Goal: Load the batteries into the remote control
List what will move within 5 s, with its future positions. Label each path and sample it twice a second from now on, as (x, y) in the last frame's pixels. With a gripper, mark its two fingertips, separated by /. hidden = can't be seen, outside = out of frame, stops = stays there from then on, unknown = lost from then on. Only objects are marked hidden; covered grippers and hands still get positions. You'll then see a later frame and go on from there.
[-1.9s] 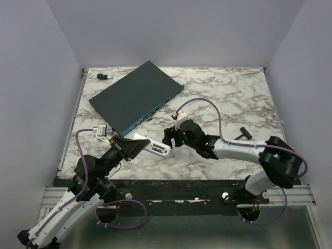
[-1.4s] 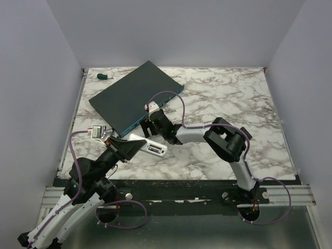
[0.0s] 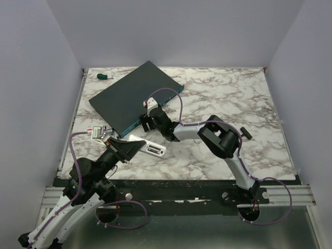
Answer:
white remote control: (147, 146) (147, 146) (147, 146) (144, 147) (141, 147) (140, 147) (140, 147) (146, 149) (149, 151) (146, 163) (145, 172)
robot's left gripper: (143, 140)/(144, 140) (143, 140)/(144, 140) (143, 140)/(143, 140) (142, 141)/(142, 141) (137, 140)/(137, 141) (136, 141)/(137, 141) (135, 140)/(136, 140) (144, 143)/(145, 143) (147, 146)/(148, 147) (145, 159)/(146, 163) (144, 168)/(143, 173)
robot's right gripper: (143, 123)/(154, 116) (145, 121)/(153, 116) (149, 122)/(155, 118) (169, 135)/(175, 132) (176, 153)/(183, 149) (175, 157)/(188, 152) (175, 150)/(190, 144) (183, 151)/(194, 139) (184, 161)/(190, 146) (183, 159)/(189, 144) (185, 160)/(192, 145)

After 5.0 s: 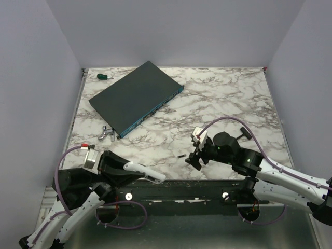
white remote control: (145, 172) (143, 164) (141, 158) (141, 156) (141, 156) (141, 156) (140, 155) (140, 155) (144, 152) (148, 149) (154, 147)
small black battery: (182, 156) (182, 156) (182, 156) (182, 156) (182, 156) (182, 156) (182, 156) (182, 156) hidden hidden (195, 132)
robot's left gripper: (144, 168)/(144, 173) (143, 164)/(143, 169) (141, 151)/(142, 155) (140, 150)/(142, 153) (140, 150)/(142, 153) (140, 150)/(141, 153) (138, 149)/(140, 152) (138, 149)/(140, 152) (138, 148)/(139, 150) (145, 143)/(147, 144) (152, 140)/(153, 140)
robot's right gripper: (185, 160)/(192, 145) (183, 150)/(192, 143) (180, 143)/(190, 149) (182, 147)/(191, 156) (181, 149)/(187, 157) (182, 151)/(187, 158) (181, 153)/(184, 156) (184, 154)/(184, 155) (190, 151)/(191, 152) (193, 137)/(194, 137) (197, 129)/(198, 128)

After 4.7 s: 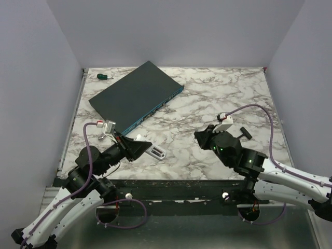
white remote control: (150, 147) (156, 146) (159, 148) (161, 147) (161, 147) (161, 147) (161, 147) (160, 147) (158, 148) stops
small black battery: hidden (195, 132) (179, 143) (171, 147) (166, 149) (165, 150) (165, 150) (164, 149) stops
robot's left gripper: (149, 141)/(151, 142) (154, 140)/(156, 140) (158, 142)/(159, 142) (159, 141)/(161, 141) (159, 140)/(161, 140) (159, 141)/(161, 141) (159, 141)/(161, 141) (158, 141)/(159, 140) (156, 141)/(158, 141) stops
robot's right gripper: (196, 132)/(197, 132) (194, 131)/(195, 130) (177, 145)/(178, 143) (171, 149)/(172, 147) (167, 150)/(167, 149) (166, 150)/(166, 149) (166, 148)/(166, 147) (165, 147)/(165, 146) (163, 147)/(163, 146) stops

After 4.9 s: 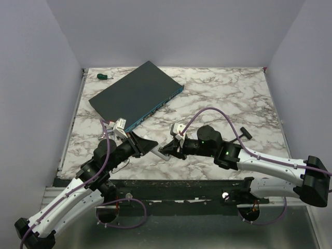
white remote control: (157, 148) (157, 148) (159, 148) (160, 148) (161, 149) (163, 149) (164, 149) (165, 149) (167, 151) stops
small black battery: (162, 150) (162, 150) (164, 151) (165, 151) (166, 152) (168, 153) (169, 153) (170, 154) (170, 156) stops
robot's left gripper: (155, 142)/(157, 142) (155, 142)/(157, 142) (156, 142)/(158, 142) (157, 141)/(159, 141) (159, 141)/(160, 141) (161, 143)/(162, 142) (161, 145)/(163, 144) (163, 143)/(165, 142) (165, 146)/(167, 146) stops
robot's right gripper: (163, 149)/(164, 147) (163, 150)/(164, 146) (164, 152)/(166, 143) (165, 151)/(168, 142) (166, 154)/(168, 145) (171, 156)/(172, 145) (171, 152)/(173, 144) (173, 152)/(174, 144) (171, 160)/(169, 152) (167, 161)/(165, 155) (166, 160)/(164, 156)

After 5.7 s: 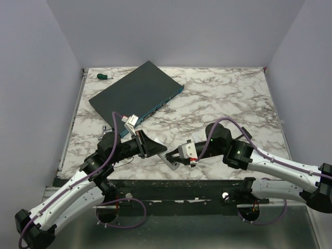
robot's right gripper: (167, 159)/(166, 156) (168, 161)/(167, 157) (169, 164)/(168, 160) (166, 162)/(165, 158) (170, 151)/(168, 147) (170, 157)/(168, 152) (170, 158)/(168, 153) stops

